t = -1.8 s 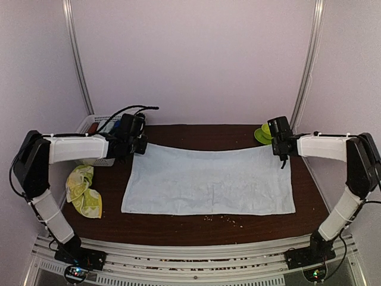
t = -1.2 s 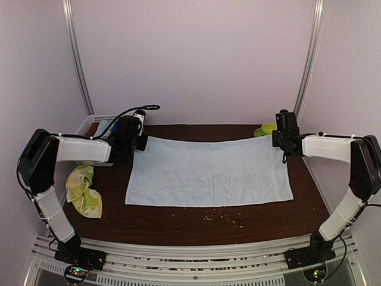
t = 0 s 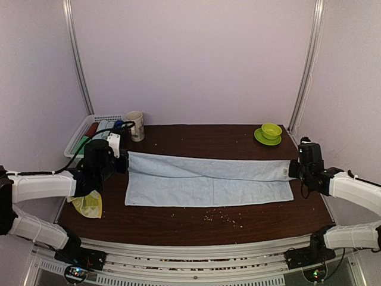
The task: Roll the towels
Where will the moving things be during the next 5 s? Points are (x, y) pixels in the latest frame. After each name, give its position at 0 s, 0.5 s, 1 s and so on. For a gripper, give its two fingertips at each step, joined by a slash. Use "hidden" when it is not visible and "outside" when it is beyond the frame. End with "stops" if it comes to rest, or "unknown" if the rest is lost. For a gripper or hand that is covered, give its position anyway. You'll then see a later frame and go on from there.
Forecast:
light blue towel: (208, 181) (208, 185) (208, 187) stops
robot's left gripper: (126, 151)/(126, 151) (125, 162)/(125, 162) (124, 167)/(127, 168) (120, 172)/(125, 173) (115, 175)/(125, 177) (118, 177)/(132, 179) (121, 181)/(137, 184) (118, 188)/(136, 192) (112, 192)/(130, 194) (110, 190)/(129, 192) (113, 194)/(127, 195)
robot's right gripper: (298, 163)/(298, 163) (297, 168)/(297, 168) (296, 172)/(296, 172) (291, 176)/(294, 177) (294, 174)/(300, 176) (295, 169)/(305, 172) (281, 168)/(293, 170) (288, 167)/(297, 169) (284, 173)/(296, 177) (279, 176)/(293, 181) (283, 178)/(295, 184)

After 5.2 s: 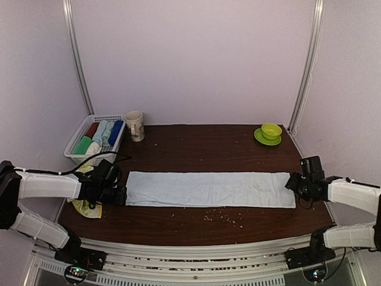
robot's left gripper: (112, 195)/(126, 196) (110, 183)/(125, 183) (114, 182)/(129, 182) (115, 183)/(129, 183) (115, 184)/(129, 184) (115, 185)/(130, 185) (116, 188)/(131, 188) (118, 192)/(132, 192) stops
robot's right gripper: (288, 181)/(299, 189) (292, 189)/(301, 198) (293, 199)/(300, 207) (292, 201)/(297, 206) (292, 203)/(293, 204) (295, 195)/(295, 195) (294, 182)/(294, 182) (289, 154)/(289, 154) (280, 139)/(280, 139) (287, 156)/(287, 156) (295, 177)/(295, 177)

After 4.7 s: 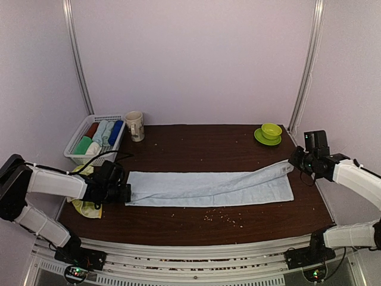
light blue towel: (211, 187) (209, 189) (209, 189) (210, 189) (210, 189) (211, 189) (214, 186) (213, 183) (201, 186) (192, 187) (202, 180)
robot's left gripper: (115, 192)/(130, 192) (115, 191)/(129, 191) (115, 190)/(129, 191) (114, 188)/(129, 188) (115, 183)/(132, 184) (114, 186)/(131, 187) (111, 190)/(132, 192) (111, 185)/(132, 186) (109, 186)/(130, 186) stops
robot's right gripper: (294, 159)/(294, 159) (295, 183)/(295, 183) (298, 187)/(298, 187) (296, 185)/(303, 190) (285, 185)/(296, 190) (284, 187)/(290, 190) (293, 178)/(293, 178) (280, 151)/(281, 151) (210, 163)/(210, 163) (184, 164)/(184, 164) (254, 124)/(254, 124)

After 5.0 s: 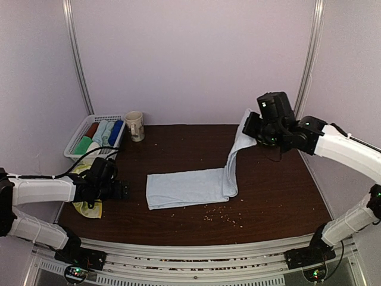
light blue towel: (201, 181) (211, 180) (205, 181) (193, 184) (191, 187) (190, 188) (187, 188) stops
robot's left gripper: (107, 188)/(128, 188) (107, 189)/(128, 188) (107, 190)/(128, 189) (107, 192)/(128, 192) (107, 193)/(128, 192) (107, 194)/(128, 193) (108, 194)/(128, 193) (109, 192)/(129, 191) (111, 188)/(131, 186) (114, 193)/(134, 191) (114, 193)/(134, 192)
robot's right gripper: (249, 125)/(249, 125) (284, 141)/(284, 142) (234, 137)/(235, 137) (186, 144)/(186, 144) (173, 166)/(173, 166) (163, 169)/(163, 169) (152, 174)/(152, 174) (152, 183)/(165, 181) (213, 172)/(226, 172) (219, 185)/(231, 184) (222, 186)/(227, 186)

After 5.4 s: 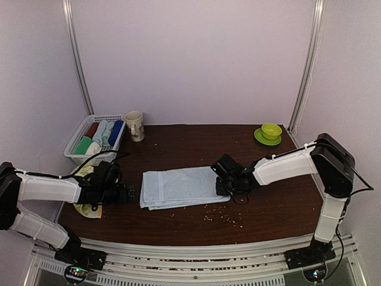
light blue towel: (185, 188) (198, 189) (210, 191) (223, 194) (228, 195) (229, 195) (218, 192) (200, 186) stops
robot's left gripper: (114, 193)/(134, 192) (114, 193)/(134, 192) (115, 193)/(135, 192) (131, 193)/(152, 195) (155, 193)/(177, 199) (175, 196)/(197, 206) (170, 189)/(191, 198) (142, 156)/(162, 165) (183, 169)/(201, 189) (206, 203)/(217, 223) (205, 205)/(214, 222)
robot's right gripper: (225, 187)/(225, 187) (242, 188)/(243, 188) (250, 182)/(250, 182) (264, 193)/(265, 193) (271, 197)/(279, 202) (276, 182)/(287, 190) (272, 177)/(289, 187) (258, 179)/(276, 188) (245, 177)/(265, 182) (255, 166)/(274, 172) (255, 168)/(275, 173)

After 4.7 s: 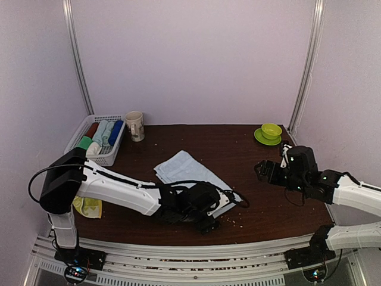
light blue towel: (198, 186) (198, 186) (198, 186) (194, 188) (192, 190) (191, 192) (191, 192) (192, 192) (194, 192) stops
robot's left gripper: (208, 204)/(218, 224) (202, 203)/(211, 218) (208, 214)/(209, 214) (197, 213)/(197, 213) (190, 221)/(190, 221) (190, 221)/(190, 221) (190, 221)/(190, 221) (190, 221)/(190, 221) (187, 205)/(187, 205) (179, 156)/(179, 156) (176, 158)/(176, 158)
robot's right gripper: (255, 167)/(275, 172) (255, 170)/(274, 174) (251, 171)/(270, 171) (237, 188)/(251, 170) (225, 221)/(226, 198) (218, 220)/(217, 208) (221, 222)/(220, 213) (221, 218)/(221, 216) (218, 200)/(218, 200) (222, 150)/(222, 150) (226, 154)/(226, 154)

